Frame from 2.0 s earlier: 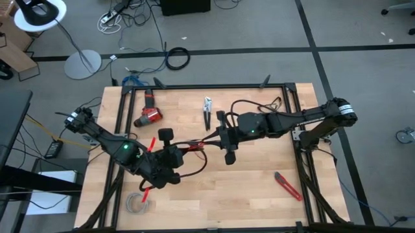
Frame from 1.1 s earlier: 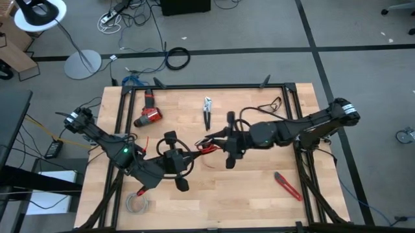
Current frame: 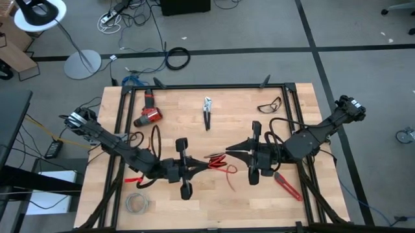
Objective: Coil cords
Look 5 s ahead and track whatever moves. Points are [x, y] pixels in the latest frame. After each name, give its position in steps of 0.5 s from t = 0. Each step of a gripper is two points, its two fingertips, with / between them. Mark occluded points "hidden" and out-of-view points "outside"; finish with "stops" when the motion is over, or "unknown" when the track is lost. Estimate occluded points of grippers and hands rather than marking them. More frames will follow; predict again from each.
black spool with red cord: [217, 161] [217, 164] [219, 163] [219, 160] [219, 156] [214, 155] [207, 153] [208, 154] [206, 154] [203, 151] [205, 148]
robot's left gripper: [211, 166]/[211, 166] [212, 167]/[212, 167] [213, 166]/[213, 166] [213, 161]/[213, 161] [209, 156]/[210, 161] [207, 156]/[209, 163] [204, 153]/[206, 160] [207, 156]/[207, 157] [203, 160]/[203, 160] [199, 154]/[199, 155] [201, 153]/[201, 153]
robot's right gripper: [226, 152]/[226, 150] [226, 158]/[226, 155] [225, 160]/[225, 157] [226, 154]/[226, 154] [227, 152]/[227, 152] [221, 151]/[221, 151] [216, 150]/[216, 150] [215, 148]/[215, 148] [215, 153]/[215, 150] [218, 157]/[217, 152] [218, 159]/[218, 154]

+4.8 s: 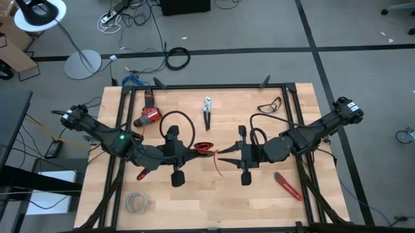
black spool with red cord: [204, 149] [206, 147] [207, 145] [208, 145] [208, 147] [209, 150] [210, 151] [211, 153] [212, 147] [210, 143] [209, 139]
robot's left gripper: [200, 154]/[200, 154] [202, 153]/[202, 153] [203, 149]/[203, 150] [204, 150]/[204, 151] [205, 152]/[205, 152] [205, 155]/[205, 156] [204, 154]/[204, 157] [200, 151]/[201, 159] [196, 153]/[196, 157] [202, 143]/[202, 148] [207, 138]/[208, 142]
robot's right gripper: [218, 159]/[218, 154] [214, 161]/[214, 156] [212, 157]/[212, 153] [212, 154]/[212, 149] [212, 153]/[212, 152] [213, 157]/[213, 157] [213, 156]/[213, 156] [216, 156]/[216, 156] [217, 152]/[217, 152] [216, 148]/[216, 148] [216, 144]/[216, 144]

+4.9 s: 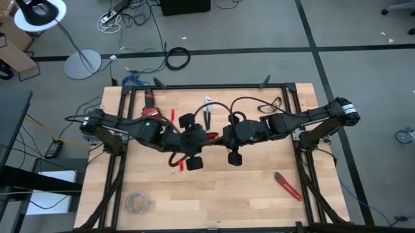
black spool with red cord: [209, 139] [209, 139] [208, 138] [208, 138] [208, 140] [208, 140] [208, 140] [209, 139] [213, 136] [223, 135] [234, 139]
robot's left gripper: [205, 139]/[206, 143] [210, 139]/[211, 143] [211, 139]/[211, 143] [211, 142]/[211, 142] [211, 144]/[211, 144] [210, 144]/[210, 147] [210, 144]/[211, 147] [210, 143]/[210, 143] [212, 138]/[212, 138] [218, 138]/[218, 138] [230, 145]/[230, 145]
robot's right gripper: [216, 144]/[216, 144] [217, 144]/[217, 144] [217, 144]/[217, 144] [217, 144]/[217, 144] [217, 144]/[217, 144] [216, 144]/[216, 144] [216, 144]/[216, 144] [216, 143]/[216, 143] [217, 142]/[217, 141] [226, 142]/[226, 140] [232, 145]/[232, 144]

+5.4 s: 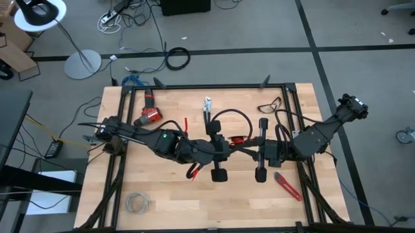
black spool with red cord: [238, 141] [240, 141] [243, 141] [243, 143] [241, 143] [235, 143] [229, 144] [222, 148] [217, 150] [215, 150] [212, 150]
robot's left gripper: [237, 148]/[237, 148] [243, 150]/[243, 150] [246, 150]/[246, 150] [250, 153]/[250, 153] [249, 154]/[249, 154] [242, 151]/[242, 151] [237, 151]/[237, 151] [229, 163]/[229, 163] [216, 162]/[216, 162] [214, 162]/[214, 162] [216, 159]/[216, 159]
robot's right gripper: [232, 146]/[232, 145] [231, 145]/[231, 145] [230, 146]/[231, 143] [231, 147]/[232, 144] [232, 147]/[233, 143] [232, 145]/[233, 141] [232, 153]/[232, 149] [232, 153]/[232, 149] [232, 153]/[232, 150] [232, 157]/[232, 154] [222, 158]/[222, 155]

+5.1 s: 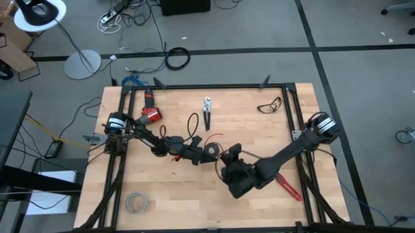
robot's left gripper: [216, 160]/[216, 160] [216, 162]/[216, 162] [215, 164]/[215, 164] [215, 164]/[215, 164] [216, 161]/[215, 161] [214, 161]/[213, 162] [195, 153]/[195, 153] [192, 148]/[191, 150] stops
robot's right gripper: [222, 157]/[222, 154] [220, 156]/[220, 154] [216, 157]/[216, 155] [215, 156]/[215, 156] [216, 155]/[216, 155] [217, 152]/[217, 152] [215, 146]/[215, 146] [213, 142]/[213, 142] stops

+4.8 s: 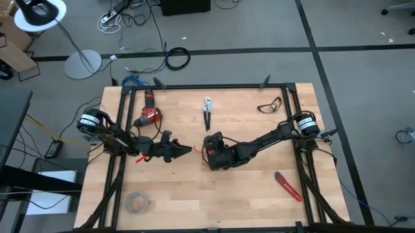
black spool with red cord: [210, 145] [200, 140] stops
robot's left gripper: [192, 148]/[191, 150] [192, 148]/[191, 150] [192, 148]/[191, 150] [192, 147]/[190, 150] [198, 147]/[198, 152] [169, 113]/[170, 120] [153, 113]/[154, 119] [171, 132]/[172, 137] [181, 137]/[182, 141] [175, 130]/[176, 134] [170, 128]/[171, 132]
robot's right gripper: [215, 147]/[214, 145] [213, 144]/[212, 140] [215, 129]/[214, 126] [220, 121]/[222, 115] [261, 125]/[264, 117] [290, 132]/[293, 124] [282, 138]/[284, 131] [266, 133]/[269, 128] [262, 136]/[265, 132] [261, 138]/[263, 135] [263, 133]/[266, 130]

